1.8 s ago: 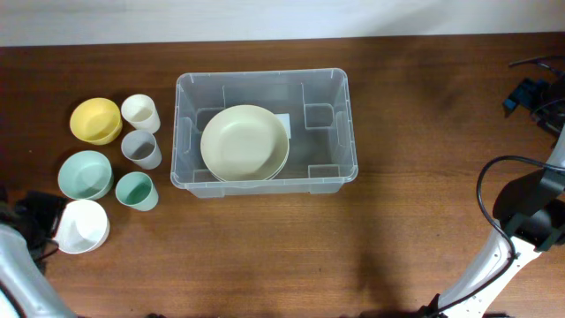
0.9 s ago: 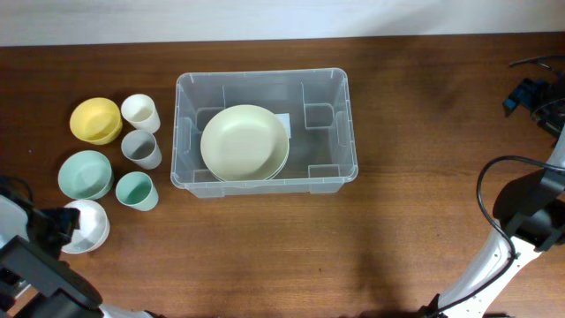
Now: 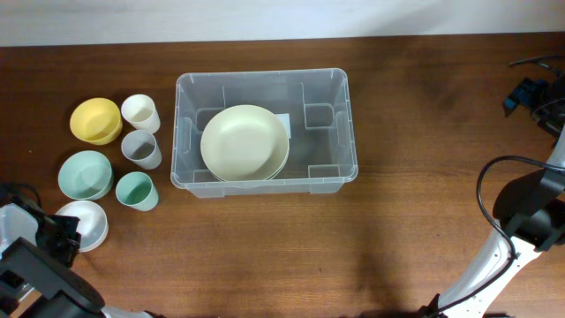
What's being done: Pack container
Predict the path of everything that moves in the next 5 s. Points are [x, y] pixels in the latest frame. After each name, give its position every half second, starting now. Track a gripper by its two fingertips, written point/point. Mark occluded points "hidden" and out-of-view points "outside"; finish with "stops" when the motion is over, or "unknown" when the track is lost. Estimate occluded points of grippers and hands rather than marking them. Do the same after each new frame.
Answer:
white bowl: [81, 226] [41, 205] [237, 76] [303, 103] [313, 117] [311, 125] [304, 133] [294, 134] stops
clear plastic bin: [264, 133] [264, 133] [264, 133] [264, 133] [264, 133] [264, 133] [259, 133] [249, 135] stops
stack of beige plates: [245, 144] [245, 144] [245, 144] [245, 144] [245, 144] [242, 145] [232, 146] [223, 148] stops
robot's left gripper: [74, 253]/[74, 253] [39, 234]/[39, 234] [229, 90]/[229, 90] [293, 111]/[293, 111] [288, 120]/[289, 120] [285, 124]/[298, 122] [275, 127]/[288, 124] [269, 117]/[287, 115] [146, 106]/[187, 88] [59, 201]/[79, 159] [83, 225]/[96, 187]

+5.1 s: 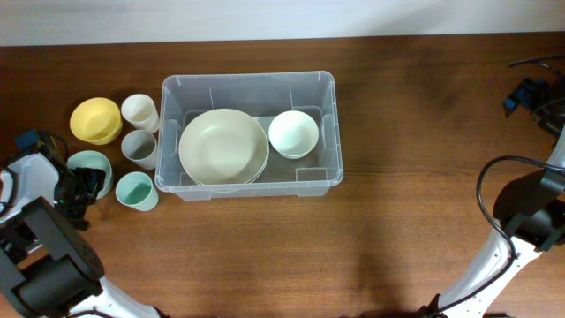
mint green bowl: [88, 175] [96, 181] [101, 149] [202, 90] [293, 114] [294, 128] [294, 133] stops
yellow bowl: [96, 121] [96, 121] [96, 121] hidden [96, 121] [96, 121] [97, 121] [97, 122] [90, 117] [50, 91] [188, 74]
robot's left gripper: [85, 225]/[97, 189] [86, 205]/[86, 205] [38, 182]/[38, 182] [222, 99]/[222, 99] [269, 127]/[269, 127] [262, 132]/[277, 127] [190, 81]/[232, 64] [57, 156]/[82, 120] [86, 160]/[97, 143] [49, 145]/[49, 145] [185, 74]/[185, 74]

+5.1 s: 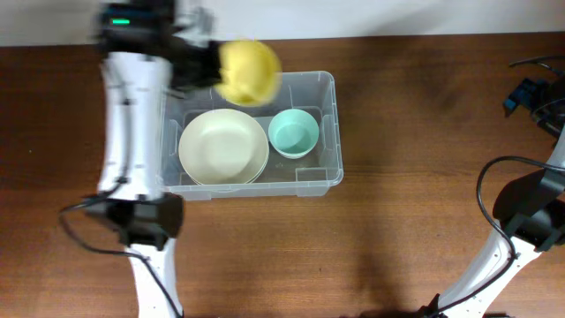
yellow bowl: [247, 72] [274, 102] [295, 127] stops
cream cup: hidden hidden [140, 113] [140, 113] [140, 113] [140, 113] [141, 113] [137, 114] [165, 121] [216, 132] [267, 144]
robot's left gripper: [233, 85]/[233, 85] [276, 125]/[276, 125] [263, 124]/[284, 123] [199, 89]/[241, 78] [80, 109]/[117, 82] [96, 123]/[129, 100] [104, 125]/[129, 108] [120, 122]/[121, 122] [73, 104]/[73, 103] [175, 74]/[175, 74] [272, 133]/[272, 133]

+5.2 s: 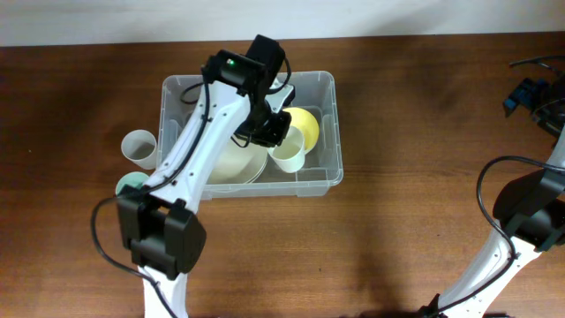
white bowl: [294, 134] [294, 128] [295, 123] stops
mint green bowl: [294, 133] [294, 126] [295, 120] stops
yellow bowl: [294, 131] [294, 124] [295, 118] stops
grey cup: [141, 149] [141, 149] [141, 149] [141, 149] [141, 149] [141, 149] [141, 149] [141, 149] [128, 132] [179, 113] [263, 110]
robot's left gripper: [273, 143]/[274, 144] [272, 151]/[272, 151] [267, 143]/[276, 145] [262, 101]/[293, 109] [121, 85]/[169, 69] [102, 146]/[143, 124] [105, 158]/[143, 135] [113, 160]/[138, 145] [123, 151]/[123, 151] [123, 83]/[123, 82] [257, 120]/[257, 120]

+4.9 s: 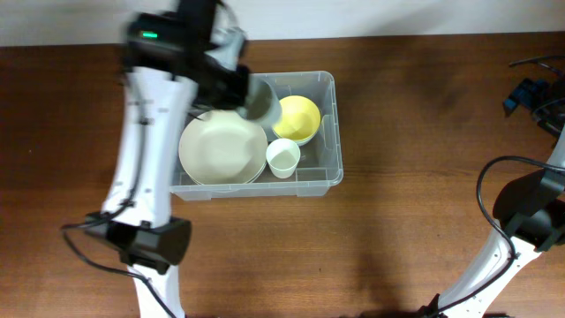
grey cup: [259, 102] [279, 142] [281, 145] [284, 155] stops
robot's left gripper: [247, 110]/[247, 110] [262, 138]/[262, 138] [263, 140]/[264, 140] [252, 139]/[268, 141] [142, 131]/[161, 126] [82, 203]/[97, 190] [95, 202]/[108, 190] [117, 188]/[131, 177] [117, 198]/[131, 188] [117, 195]/[129, 186] [111, 191]/[124, 182]

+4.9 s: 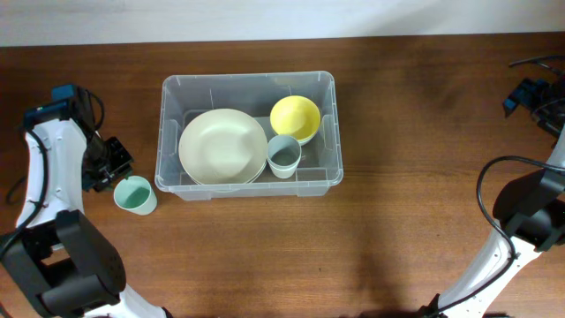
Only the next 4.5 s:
mint green cup: [135, 195] [135, 195] [136, 195] [137, 195] [142, 169] [152, 102] [222, 99] [287, 127] [285, 136] [284, 147]
robot's left gripper: [111, 186]/[124, 178] [107, 197]/[120, 189] [111, 203]/[123, 194] [115, 207]/[127, 198] [124, 202]/[124, 202] [82, 135]/[83, 135] [254, 109]/[254, 109] [271, 129]/[271, 129] [267, 135]/[268, 135] [256, 136]/[279, 137]

